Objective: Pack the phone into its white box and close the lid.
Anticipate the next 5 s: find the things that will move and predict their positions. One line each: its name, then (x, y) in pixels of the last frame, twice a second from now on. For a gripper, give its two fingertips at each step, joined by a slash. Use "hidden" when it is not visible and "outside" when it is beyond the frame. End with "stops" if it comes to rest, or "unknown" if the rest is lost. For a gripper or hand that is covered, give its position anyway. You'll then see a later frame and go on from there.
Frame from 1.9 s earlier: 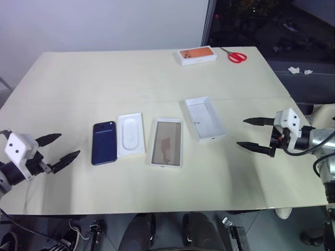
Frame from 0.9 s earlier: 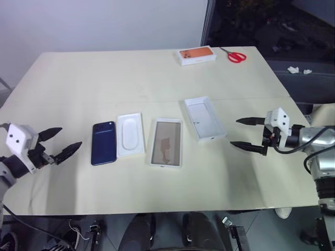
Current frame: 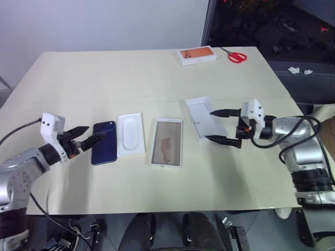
white moulded insert tray: (130, 134) (131, 134) (132, 134) (133, 134) (134, 134) (136, 134) (136, 134) (137, 135) (133, 132) (155, 133) (164, 138)
left gripper: (90, 127)/(106, 134) (106, 126)/(115, 132) (122, 126)/(124, 131) (137, 126)/(133, 130) (135, 129)/(131, 132) (133, 131)/(130, 135) (130, 134)/(127, 137) (129, 135)/(127, 138) (126, 132)/(124, 134) (148, 130)/(146, 133) (161, 132)/(158, 135)
right gripper: (210, 113)/(205, 136) (207, 113)/(201, 136) (204, 113)/(198, 136) (202, 113)/(196, 136) (201, 113)/(196, 136) (201, 113)/(195, 137) (201, 113)/(195, 137) (201, 113)/(195, 136) (202, 119)/(197, 141) (200, 128)/(198, 152) (200, 127)/(197, 151)

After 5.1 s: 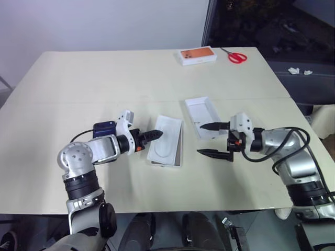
left gripper: (163, 133)/(160, 136) (131, 124)/(140, 127) (114, 118)/(126, 125) (110, 120)/(122, 129) (110, 116)/(123, 125) (112, 114)/(125, 123) (117, 120)/(130, 129) (124, 129)/(135, 139) (118, 129)/(129, 138) (91, 136)/(91, 140) (97, 136)/(96, 140)
right gripper: (199, 127)/(196, 151) (185, 112)/(179, 131) (169, 128)/(166, 136) (161, 146)/(161, 149) (172, 150)/(172, 153) (167, 139)/(167, 141) (165, 138)/(165, 141) (187, 135)/(186, 138) (179, 128)/(178, 130) (126, 123)/(126, 125) (115, 140)/(115, 143)

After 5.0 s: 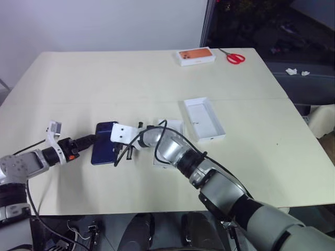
dark blue phone: (105, 143) (112, 142) (115, 142) (116, 141) (114, 142) (114, 140) (113, 140) (110, 139) (104, 138) stops
left gripper: (97, 136)/(96, 140) (104, 137)/(101, 142) (109, 136)/(105, 141) (113, 135)/(109, 141) (116, 138)/(112, 144) (116, 141)/(114, 144) (114, 142)/(112, 144) (111, 139)/(109, 142) (104, 138)/(102, 141) stops
right gripper: (115, 140)/(115, 143) (119, 141)/(118, 144) (122, 142)/(121, 145) (123, 142)/(122, 146) (122, 143)/(121, 146) (123, 143)/(122, 146) (123, 123)/(122, 125) (143, 108)/(136, 122) (168, 150)/(167, 172) (163, 158)/(164, 172) (163, 159)/(163, 170)

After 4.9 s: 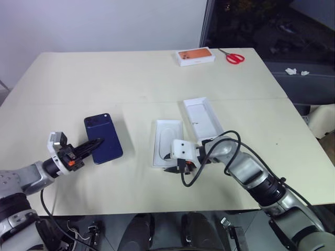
dark blue phone: (104, 138) (104, 138) (104, 140) (105, 133) (113, 131) (129, 134) (144, 137) (142, 139) (142, 139) (145, 139) (163, 136)
white moulded insert tray: (169, 142) (167, 142) (165, 141) (148, 140) (143, 139) (143, 139) (143, 139) hidden hidden hidden hidden
white box base: (169, 144) (167, 143) (165, 142) (148, 141) (143, 140) (143, 140) (143, 140) (143, 140) (143, 140) (145, 140) (163, 137)
left gripper: (104, 139)/(102, 142) (104, 139)/(102, 142) (104, 141)/(102, 144) (105, 134)/(103, 137) (112, 130)/(111, 135) (124, 129)/(123, 137) (136, 127)/(135, 139) (131, 131)/(129, 141) (112, 121)/(110, 125) (128, 135)/(126, 138) (151, 131)/(149, 134)
right gripper: (163, 158)/(163, 170) (163, 159)/(163, 167) (161, 158)/(161, 166) (145, 153)/(143, 169) (146, 142)/(143, 166) (160, 133)/(157, 157) (175, 125)/(170, 147) (174, 124)/(169, 147) (166, 129)/(163, 141) (163, 133)/(162, 137) (179, 133)/(179, 135)

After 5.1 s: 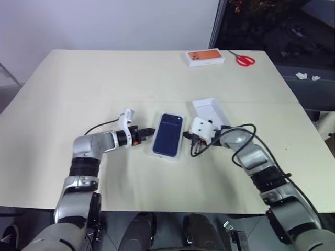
dark blue phone: (168, 135) (186, 135) (186, 137) (180, 139) stops
white box base: (168, 136) (186, 136) (187, 138) (180, 140) stops
white box lid with blue phone picture: (213, 120) (219, 117) (217, 115) (212, 113) (210, 110) (200, 93) (179, 77) (169, 92) (158, 107) (147, 121) (146, 132)
left gripper: (155, 130)/(154, 133) (171, 133)/(170, 135) (172, 131)/(171, 133) (158, 129)/(159, 134) (128, 124)/(137, 138) (122, 116)/(133, 130) (117, 109)/(128, 123) (121, 112)/(128, 122) (125, 115)/(128, 121) (128, 117)/(128, 120) (133, 122)/(134, 124)
right gripper: (183, 133)/(183, 135) (198, 130)/(198, 133) (201, 124)/(198, 136) (202, 115)/(195, 133) (207, 112)/(198, 122) (199, 102)/(193, 106) (182, 92)/(180, 90) (170, 102)/(168, 101) (159, 113)/(156, 111) (147, 122)/(144, 120) (146, 133)/(143, 130)

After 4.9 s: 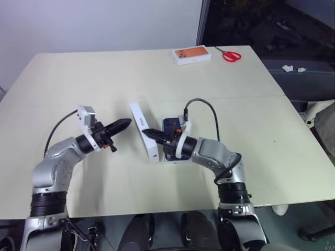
white box lid with blue phone picture: (145, 133) (150, 130) (158, 129) (161, 129) (166, 129) (165, 134) (166, 134) (172, 134) (179, 135) (182, 135) (183, 137)
left gripper: (131, 119)/(131, 121) (144, 131)/(144, 133) (153, 129)/(153, 130) (155, 129)/(155, 131) (161, 127)/(162, 129) (146, 127)/(146, 129) (147, 132)/(148, 133) (154, 131)/(155, 133) (161, 130)/(162, 132) (165, 130)/(165, 132) (166, 134)/(166, 136)
right gripper: (144, 133)/(142, 131) (151, 131)/(148, 128) (165, 134)/(162, 130) (188, 113)/(177, 120) (198, 105)/(184, 118) (197, 106)/(185, 121) (192, 121)/(191, 122) (193, 122)/(192, 124) (194, 124)/(193, 125) (196, 127)/(195, 129) (196, 130)/(195, 132)

